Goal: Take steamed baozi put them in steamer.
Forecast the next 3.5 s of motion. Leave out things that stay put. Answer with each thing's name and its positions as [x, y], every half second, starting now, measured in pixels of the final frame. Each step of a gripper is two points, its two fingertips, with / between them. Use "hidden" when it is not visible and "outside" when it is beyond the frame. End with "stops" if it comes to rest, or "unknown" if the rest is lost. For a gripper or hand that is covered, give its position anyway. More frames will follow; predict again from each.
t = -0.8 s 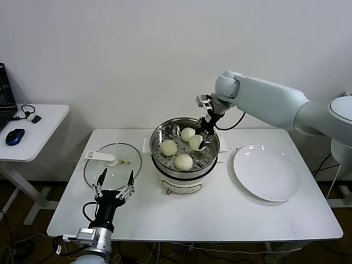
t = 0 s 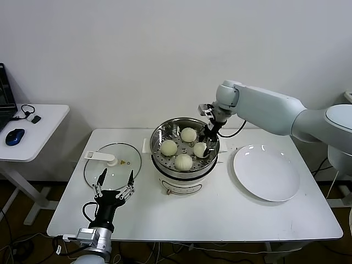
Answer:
right gripper: [200, 140]/[204, 155] [198, 137]/[204, 153] [198, 125]/[204, 142] [201, 113]/[203, 131] [215, 103]/[209, 123] [235, 108]/[220, 123] [248, 137]/[231, 148] [261, 166]/[242, 173]

